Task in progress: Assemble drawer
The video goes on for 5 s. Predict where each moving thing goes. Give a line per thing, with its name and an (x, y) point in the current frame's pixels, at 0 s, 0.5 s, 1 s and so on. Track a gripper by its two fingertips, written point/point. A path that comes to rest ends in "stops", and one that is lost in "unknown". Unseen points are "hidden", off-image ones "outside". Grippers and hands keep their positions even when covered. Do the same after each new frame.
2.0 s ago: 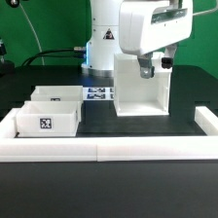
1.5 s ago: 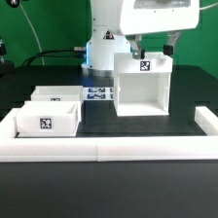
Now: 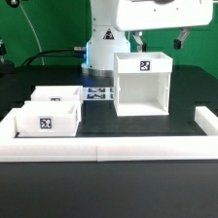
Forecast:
white drawer housing: (142, 84) (142, 84) (142, 84) (142, 84) (143, 84) (145, 87) (147, 93) (154, 103) (160, 109) (157, 107) (156, 105)
gripper: (146, 51)/(175, 49) (144, 55)/(174, 53) (148, 64)/(176, 62) (158, 63)/(170, 63) (163, 63)/(165, 63) (163, 64)/(165, 64) (170, 70)/(172, 70) (179, 78)/(181, 78) (186, 82)/(188, 82) (188, 81)/(190, 81) (190, 81)/(193, 81)

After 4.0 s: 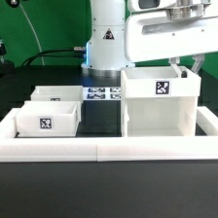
white drawer housing: (160, 109) (157, 107) (156, 105) (161, 103) (169, 101) (177, 100) (184, 100) (187, 106) (187, 107) (187, 108) (187, 109)
gripper: (186, 82)/(188, 82) (188, 81)/(190, 81) (190, 81)/(193, 81) (194, 80)/(196, 80) (199, 81)/(201, 81) (203, 80)/(204, 81) (203, 83)/(204, 84) (208, 88)/(209, 88) (212, 91)/(213, 92) (208, 90)/(216, 94) (205, 87)/outside

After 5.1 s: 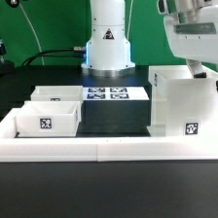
gripper: (202, 84)/outside (186, 63)/(211, 64) (178, 64)/(213, 61) (175, 62)/(213, 59) (174, 64)/(211, 60) (135, 56)/(172, 52) (79, 69)/(116, 65) (71, 81)/(107, 78) (74, 88)/(108, 85) (66, 106)/(99, 105) (63, 116)/(96, 115)

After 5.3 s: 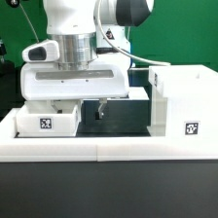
white drawer with knob: (49, 118) (50, 118) (50, 118) (54, 117) (70, 114) (76, 114) (84, 115) (92, 117) (99, 117) (107, 118) (113, 120)
gripper: (61, 120)/(94, 119) (71, 120)/(84, 119) (76, 119)/(78, 119) (77, 119)/(79, 119) (94, 111)/(97, 111) (95, 111)/(97, 110) (96, 111)/(97, 111) (95, 112)/(96, 111) (91, 112)/(92, 111) (90, 113)/(90, 112) (100, 116)/(100, 115)

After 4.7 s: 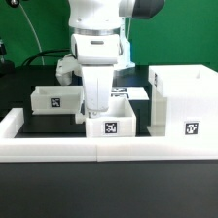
white drawer with knob: (109, 119) (116, 121) (116, 121) (122, 121) (128, 122) (134, 123) (135, 125) (136, 126) (139, 126) (141, 126) (145, 126)
gripper: (93, 114)/(93, 114) (101, 116)/(101, 115) (102, 118)/(102, 118) (112, 119)/(112, 118) (114, 119)/(114, 118) (118, 120)/(118, 119) (119, 123)/(119, 123) (121, 123)/(120, 123) (125, 123)/(125, 122) (127, 123)/(127, 122) (130, 123)/(130, 122)

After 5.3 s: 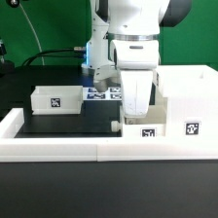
gripper: (130, 123)/(130, 123) (132, 113)/(131, 104) (108, 95)/(109, 87) (87, 109)/(87, 100) (98, 127)/(97, 114) (110, 131)/(112, 117) (110, 131)/(114, 117) (110, 131)/(112, 118) (110, 132)/(115, 117) (110, 132)/(115, 118) (111, 132)/(112, 118)

